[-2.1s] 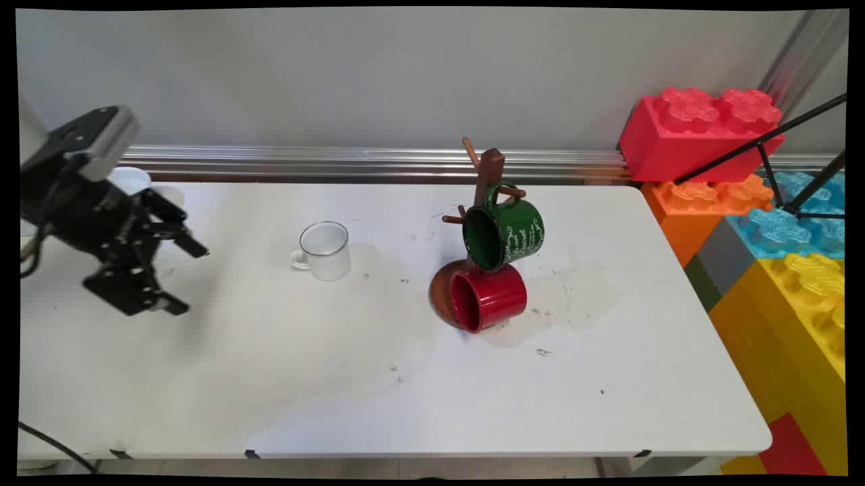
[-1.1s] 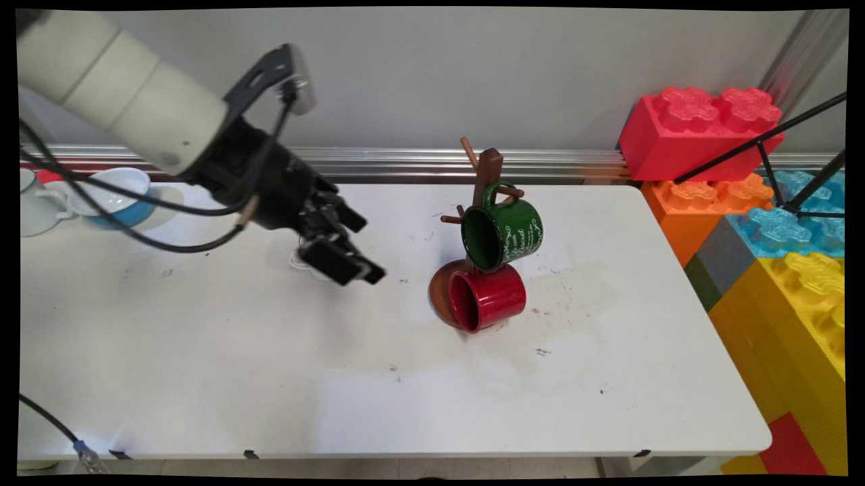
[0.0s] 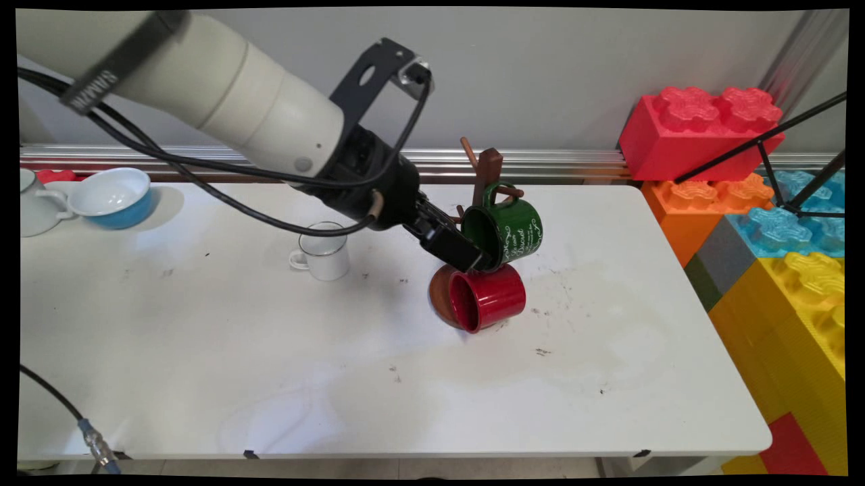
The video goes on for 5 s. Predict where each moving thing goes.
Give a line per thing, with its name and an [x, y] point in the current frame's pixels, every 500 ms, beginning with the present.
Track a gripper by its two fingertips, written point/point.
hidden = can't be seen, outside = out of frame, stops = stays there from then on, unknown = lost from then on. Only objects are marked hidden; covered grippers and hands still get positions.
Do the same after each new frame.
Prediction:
green mug with white lettering: [503, 232] [503, 232] [503, 232] [503, 232] [503, 232] [503, 232] [504, 231] [513, 226] [515, 230] [525, 235] [526, 253]
black two-finger gripper: [485, 265]/[459, 223] [510, 267]/[487, 227] [526, 269]/[501, 229] [538, 266]/[510, 229] [541, 262]/[511, 228] [542, 254]/[514, 228] [530, 244]/[521, 236] [522, 244]/[515, 237] [526, 248]/[519, 241] [536, 251]/[529, 244] [538, 264]/[532, 256]

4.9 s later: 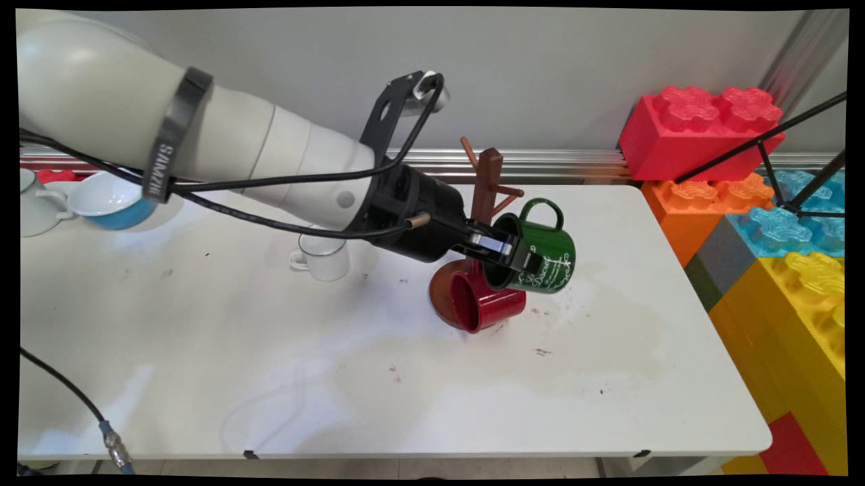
green mug with white lettering: [528, 252] [511, 253] [466, 235] [411, 235] [370, 239] [348, 249] [338, 259] [335, 269] [333, 278] [330, 288] [329, 297]
black two-finger gripper: [541, 265]/[534, 257] [520, 262]/[515, 254] [473, 244]/[469, 236] [412, 247]/[411, 239] [370, 252]/[370, 244] [344, 264]/[344, 256] [331, 276]/[333, 267] [328, 286]/[329, 278] [325, 297]/[326, 289] [323, 306]/[324, 298] [322, 315]/[323, 307]

